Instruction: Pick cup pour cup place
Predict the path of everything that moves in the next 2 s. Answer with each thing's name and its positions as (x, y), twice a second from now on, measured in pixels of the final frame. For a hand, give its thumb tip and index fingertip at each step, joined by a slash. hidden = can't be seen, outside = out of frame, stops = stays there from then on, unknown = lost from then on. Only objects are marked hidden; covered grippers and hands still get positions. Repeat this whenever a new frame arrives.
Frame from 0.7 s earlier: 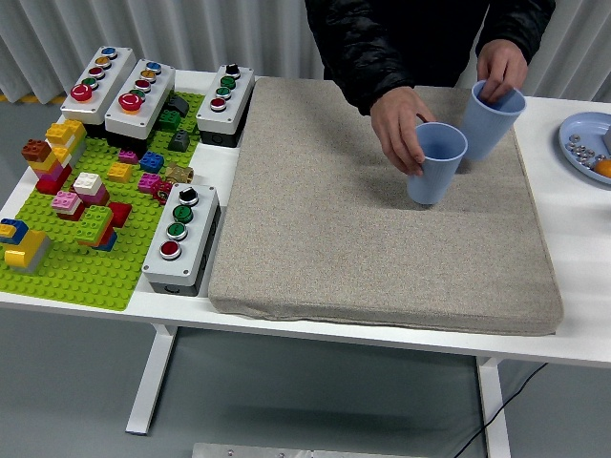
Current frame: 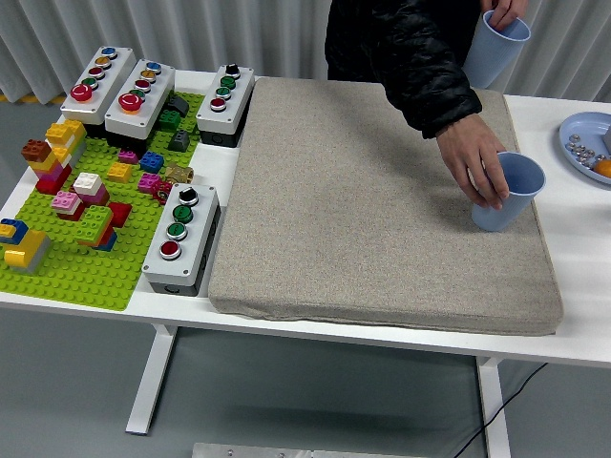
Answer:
blue plastic cup: (495, 50) (471, 57) (425, 102) (400, 159) (400, 160)
left hand: (507, 156)/(505, 197) (453, 86)/(466, 110) (420, 78)/(417, 118) (398, 131)/(375, 172) (389, 70)/(378, 93)
right hand: (485, 14)/(491, 26) (470, 20)/(474, 31) (450, 37)/(452, 45) (462, 48)/(457, 59) (445, 44)/(447, 51)

